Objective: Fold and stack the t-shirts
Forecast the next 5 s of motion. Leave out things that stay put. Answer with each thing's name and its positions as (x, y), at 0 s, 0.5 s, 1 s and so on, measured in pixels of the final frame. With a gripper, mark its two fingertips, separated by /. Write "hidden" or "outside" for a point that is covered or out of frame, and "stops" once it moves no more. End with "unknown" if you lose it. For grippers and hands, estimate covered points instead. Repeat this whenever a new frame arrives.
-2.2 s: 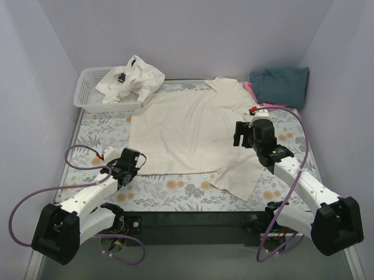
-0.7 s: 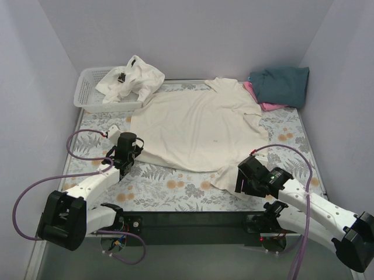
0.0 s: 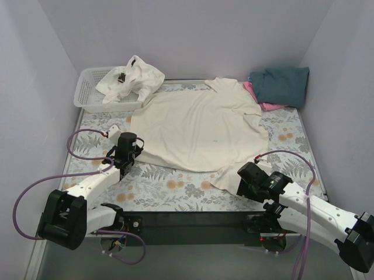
robot's left gripper: (135, 147)/(137, 145) (135, 147)/(137, 146) (135, 147)/(137, 146) (135, 147)/(137, 146) (135, 147)/(137, 146) (135, 147)/(137, 146) (135, 147)/(137, 146) (135, 147)/(137, 146) (136, 145)/(138, 144) (138, 129)/(139, 128) (139, 130)/(141, 129)
robot's right gripper: (239, 193)/(250, 197) (241, 197)/(245, 198) (244, 199)/(248, 200) (243, 198)/(246, 199) (242, 200)/(246, 201) (244, 200)/(248, 201) (242, 199)/(247, 201) (244, 199)/(245, 200) (248, 166)/(249, 166) (248, 143)/(250, 144) (233, 152)/(241, 153)

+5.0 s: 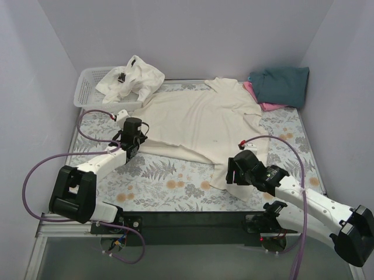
cream t-shirt: (204, 132) (204, 132) (204, 132) (203, 131) (202, 127) (200, 123) (199, 120) stops
robot's left gripper: (138, 135)/(140, 134) (141, 136)/(143, 135) (141, 137)/(143, 136) (142, 137)/(143, 136) (140, 133)/(142, 132) (139, 125)/(141, 124) (136, 119)/(138, 119) (132, 117)/(134, 115) (133, 120)/(135, 119) (125, 117)/(140, 108) (139, 116)/(154, 107)
robot's right gripper: (227, 178)/(240, 178) (234, 196)/(247, 198) (238, 196)/(247, 197) (240, 187)/(242, 187) (238, 158)/(239, 158) (240, 137)/(241, 137) (236, 116)/(238, 116) (235, 108)/(237, 108) (234, 109)/(236, 108) (231, 99)/(248, 98) (231, 109)/(249, 109)

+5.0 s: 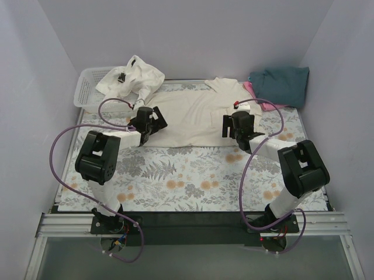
cream t-shirt: (198, 118) (198, 119) (197, 130) (195, 135) (195, 135) (195, 136) (196, 139) (197, 143) (198, 148) stops
robot's left gripper: (149, 129)/(164, 121) (148, 134)/(163, 125) (143, 144)/(158, 134) (136, 141)/(152, 130) (139, 132)/(155, 122) (146, 143)/(162, 133) (146, 148)/(161, 138) (142, 150)/(159, 140) (134, 133)/(150, 127) (134, 129)/(148, 125) (135, 129)/(149, 126)
robot's right gripper: (227, 129)/(243, 129) (224, 140)/(240, 141) (225, 155)/(240, 156) (227, 146)/(243, 146) (223, 139)/(240, 139) (224, 147)/(240, 147) (225, 154)/(240, 155) (229, 164)/(244, 165) (229, 157)/(244, 157) stops

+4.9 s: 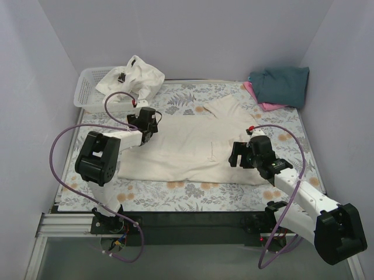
robot's left gripper: (135, 129)/(149, 126) (137, 131)/(147, 129) (140, 130)/(142, 130) (139, 129)/(141, 128) (139, 129)/(141, 129) (139, 129)/(141, 129) (139, 130)/(141, 130) (139, 130)/(141, 130) (138, 130)/(140, 130) (134, 125)/(135, 125) (128, 126)/(130, 126)
robot's right gripper: (230, 159)/(245, 159) (230, 161)/(246, 161) (229, 162)/(245, 162) (228, 139)/(244, 140) (224, 97)/(240, 96) (228, 94)/(242, 93) (224, 98)/(235, 96) (225, 96)/(232, 94) (228, 95)/(229, 95) (235, 91)/(237, 91) (230, 113)/(231, 112)

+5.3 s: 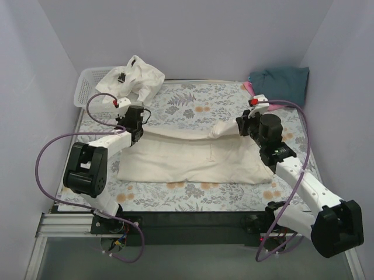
robot's left gripper: (124, 127)/(126, 127) (121, 135)/(123, 134) (121, 141)/(123, 140) (112, 152)/(128, 142) (116, 146)/(134, 135) (129, 145)/(147, 138) (132, 145)/(150, 138) stops
robot's right gripper: (236, 118)/(238, 118) (242, 133)/(244, 133) (246, 140)/(247, 140) (245, 145)/(247, 145) (237, 148)/(248, 146) (218, 145)/(228, 142) (215, 146)/(223, 144) (217, 146)/(225, 144) (221, 146)/(222, 146) (215, 155)/(216, 155) (211, 172)/(214, 171)

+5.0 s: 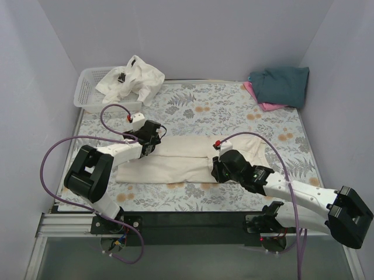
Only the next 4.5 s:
cream t-shirt: (193, 159) (193, 159) (193, 159) (193, 159) (193, 159) (193, 159) (190, 157) (189, 154) stops
robot's left gripper: (133, 146)/(151, 139) (147, 145)/(167, 141) (147, 144)/(167, 141) (146, 144)/(166, 140) (145, 144)/(165, 140) (146, 148)/(165, 144) (146, 152)/(165, 146) (146, 161)/(165, 154) (156, 170)/(175, 164) (162, 169)/(182, 164)
robot's right gripper: (211, 173)/(214, 171) (217, 158)/(222, 157) (221, 154)/(225, 153) (223, 173)/(227, 172) (222, 173)/(226, 172) (234, 160)/(238, 160) (228, 155)/(232, 155) (218, 134)/(222, 134) (219, 122)/(222, 121) (222, 109)/(226, 108)

